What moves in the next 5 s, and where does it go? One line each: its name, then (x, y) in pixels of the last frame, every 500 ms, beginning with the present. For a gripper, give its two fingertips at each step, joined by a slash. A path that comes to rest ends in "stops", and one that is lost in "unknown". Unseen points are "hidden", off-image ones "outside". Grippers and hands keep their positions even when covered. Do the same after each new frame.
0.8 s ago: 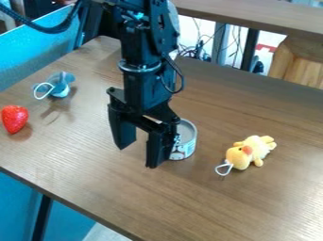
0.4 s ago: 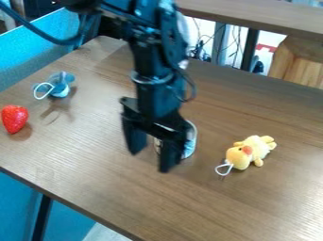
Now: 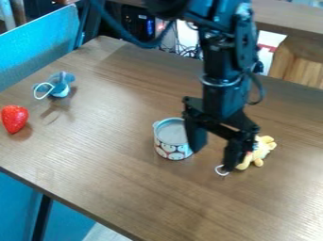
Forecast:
yellow plush duck: (250, 152) (250, 152) (248, 153) (245, 154) (241, 156) (237, 153) (236, 175) (251, 225) (265, 237) stops
black robot gripper: (196, 152)/(227, 170) (215, 145)/(247, 164) (227, 143)/(256, 161) (227, 150)/(248, 162) (227, 157)/(240, 164) (226, 159)/(232, 161) (221, 183)/(228, 185) (234, 230)/(244, 231) (244, 233)/(265, 239) (222, 202)/(264, 217) (180, 152)/(231, 167)

